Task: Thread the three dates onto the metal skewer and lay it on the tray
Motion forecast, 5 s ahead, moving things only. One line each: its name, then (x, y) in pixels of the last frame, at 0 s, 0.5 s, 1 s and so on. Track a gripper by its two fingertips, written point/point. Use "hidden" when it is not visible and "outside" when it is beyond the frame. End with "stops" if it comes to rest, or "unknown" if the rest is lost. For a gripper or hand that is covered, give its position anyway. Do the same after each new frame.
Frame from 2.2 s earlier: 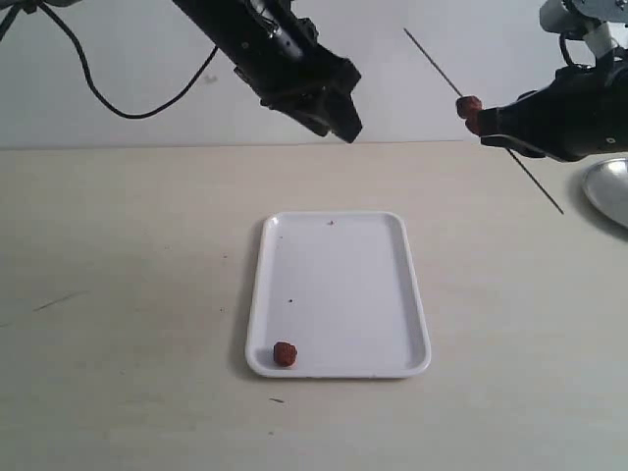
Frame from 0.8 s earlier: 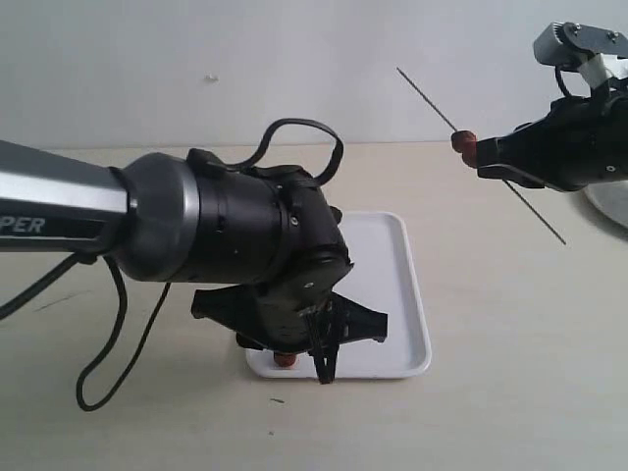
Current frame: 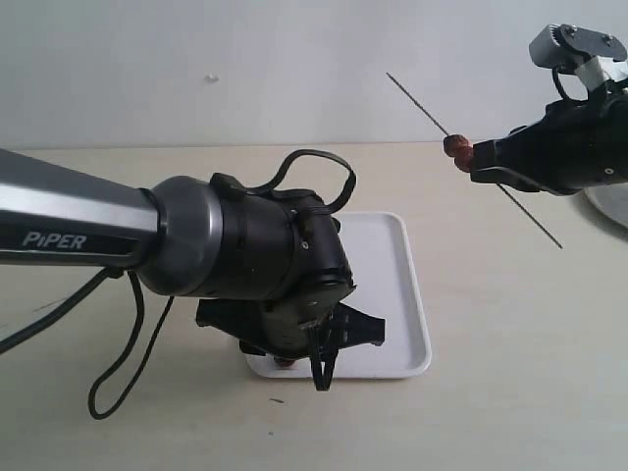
thin metal skewer: (474, 160) (474, 160) (473, 161) (471, 163) (469, 166) (446, 186) (419, 209) (411, 212) (396, 219) (379, 214) (377, 207)
red date: (285, 354) (285, 354) hidden hidden hidden hidden (250, 119) (233, 122) (241, 123) (251, 125) (252, 125)
red date: (456, 146) (456, 146) (455, 147) (453, 148) (449, 152) (424, 172) (394, 196) (386, 200) (372, 207) (357, 203) (355, 198)
red date: (467, 159) (467, 159) (465, 160) (464, 162) (461, 165) (439, 185) (412, 210) (404, 214) (391, 221) (375, 217) (373, 211)
robot's left gripper: (273, 346)/(317, 350) (271, 346)/(315, 351) (268, 355)/(311, 361) (284, 359)/(301, 362) (274, 273)/(291, 274) (254, 146)/(267, 138) (248, 121)/(262, 109) (232, 126)/(246, 114) (241, 127)/(254, 114) (251, 130)/(265, 116) (254, 130)/(268, 117)
robot's right gripper: (471, 172)/(472, 172) (470, 172)/(472, 172) (469, 172)/(471, 172) (467, 173)/(469, 173) (466, 175)/(467, 175) (438, 207)/(439, 207) (421, 222)/(422, 222) (413, 222)/(414, 222) (399, 234)/(400, 234) (384, 228)/(385, 227) (380, 221)/(381, 221)

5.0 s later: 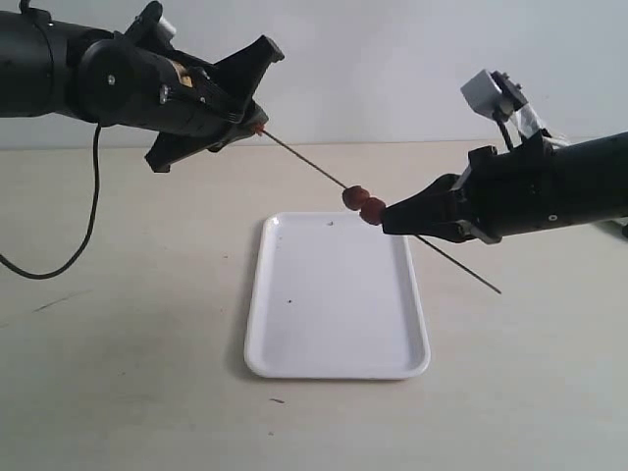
thin metal skewer: (377, 207) (372, 204) (368, 197) (371, 193) (371, 190) (362, 192) (365, 194) (370, 200) (378, 219) (376, 236) (370, 254)
red date: (252, 125) (269, 125) (293, 132) (326, 143) (335, 147) (328, 157) (330, 160) (336, 167) (349, 189) (352, 207) (350, 222)
red date: (355, 198) (351, 194) (350, 186) (355, 178) (356, 173) (345, 174) (348, 178) (354, 185) (363, 205) (363, 221) (359, 237)
red date: (373, 211) (369, 208) (367, 201) (370, 193) (371, 189) (361, 190) (364, 193) (369, 200) (375, 218) (379, 228) hidden
robot's left gripper: (254, 130)/(268, 117) (273, 132)/(288, 119) (300, 140)/(316, 128) (332, 151)/(349, 140) (341, 154)/(359, 145) (326, 159)/(371, 137) (322, 157)/(368, 136) (273, 143)/(315, 120) (214, 131)/(244, 119) (164, 97)/(165, 97) (109, 116)/(110, 115)
robot's right gripper: (380, 221)/(381, 221) (374, 219)/(375, 219) (370, 213)/(371, 213) (371, 208)/(372, 208) (371, 205)/(372, 205) (365, 204)/(366, 204) (367, 209)/(368, 209) (376, 211)/(377, 211) (380, 236)/(381, 236) (375, 246)/(376, 246) (363, 272)/(364, 272)

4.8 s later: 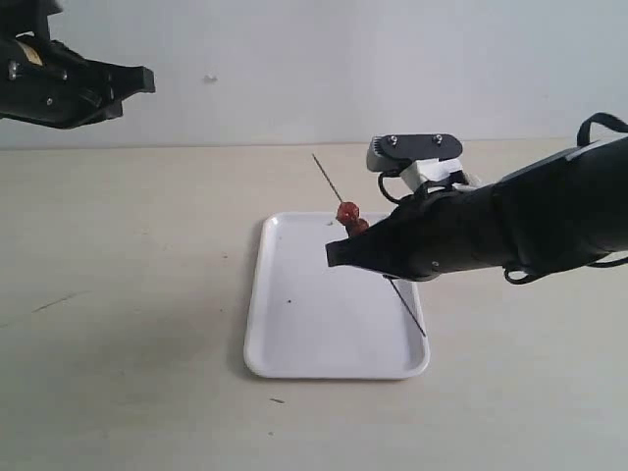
thin metal skewer: (369, 245) (373, 266) (376, 288) (379, 299) (382, 298) (388, 300) stops
red date: (347, 214) (354, 234) (360, 254) (364, 266) (367, 265) (371, 266) stops
red date: (357, 229) (362, 249) (366, 269) (369, 280) (372, 279) (376, 281) hidden (381, 281) stops
white rectangular tray: (337, 296) (336, 296) (336, 296) (335, 296) (338, 297) (344, 299) (348, 300) stops
robot's left gripper: (121, 108)/(122, 108) (109, 117)/(109, 117) (109, 117)/(109, 117) (109, 117)/(109, 117) (109, 117)/(109, 117) (109, 117)/(109, 117) (109, 117)/(109, 117) (94, 127)/(95, 127) outside outside outside
robot's right gripper: (366, 256)/(368, 256) (372, 291)/(374, 290) (377, 310)/(379, 309) (369, 313)/(390, 310) (377, 308)/(404, 304) (380, 305)/(418, 300) (381, 287)/(420, 280) (415, 281)/(435, 278) (531, 244)/(532, 244) outside outside

